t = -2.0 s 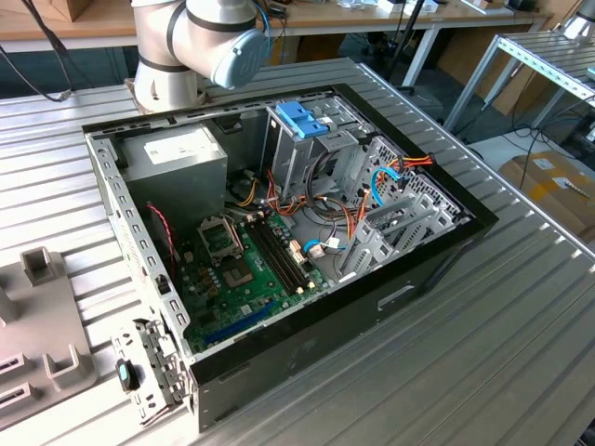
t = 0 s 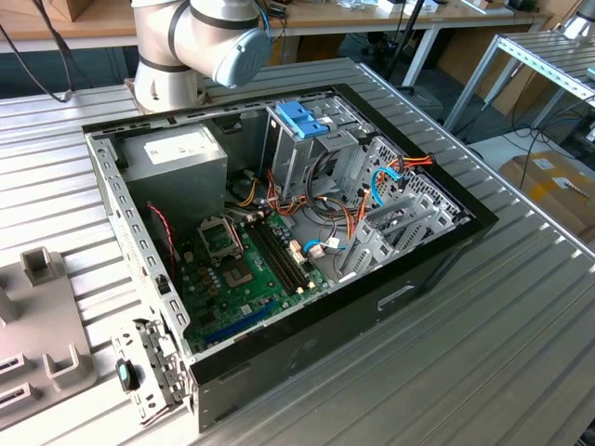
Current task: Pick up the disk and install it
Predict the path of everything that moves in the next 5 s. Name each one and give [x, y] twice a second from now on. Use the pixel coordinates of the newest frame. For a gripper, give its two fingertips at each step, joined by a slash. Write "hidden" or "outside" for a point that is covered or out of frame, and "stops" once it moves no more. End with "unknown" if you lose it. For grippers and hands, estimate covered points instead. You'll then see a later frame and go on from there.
hard disk in blue caddy: hidden hidden hidden hidden [0, 173] [0, 168] [0, 159] [0, 147] [0, 136] [0, 133] [0, 131]

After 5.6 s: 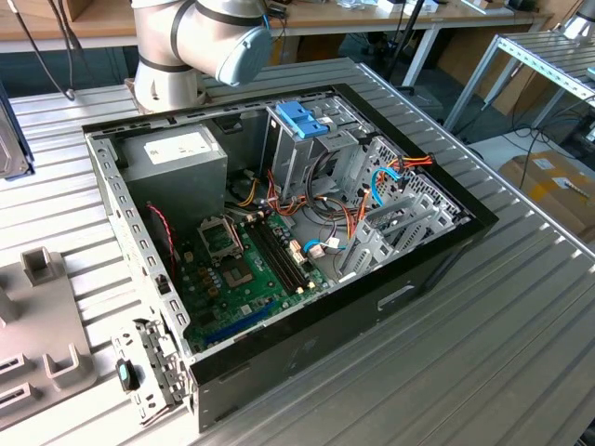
hard disk in blue caddy: [0, 129] [0, 128] [0, 128] [0, 125] [0, 120] [1, 112] [3, 107] [6, 104] [9, 102] [13, 99] [13, 98]

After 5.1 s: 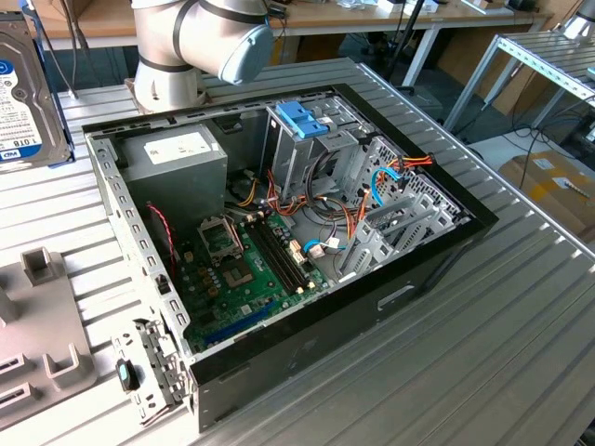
hard disk in blue caddy: [13, 98] [13, 97] [17, 96] [24, 95] [34, 93] [45, 92] [56, 91] [68, 89] stops
gripper: outside outside outside outside [7, 53]/[10, 66] [22, 51]/[26, 64] [40, 50]/[45, 62] [58, 48]/[63, 60] [64, 47]/[70, 59] stops

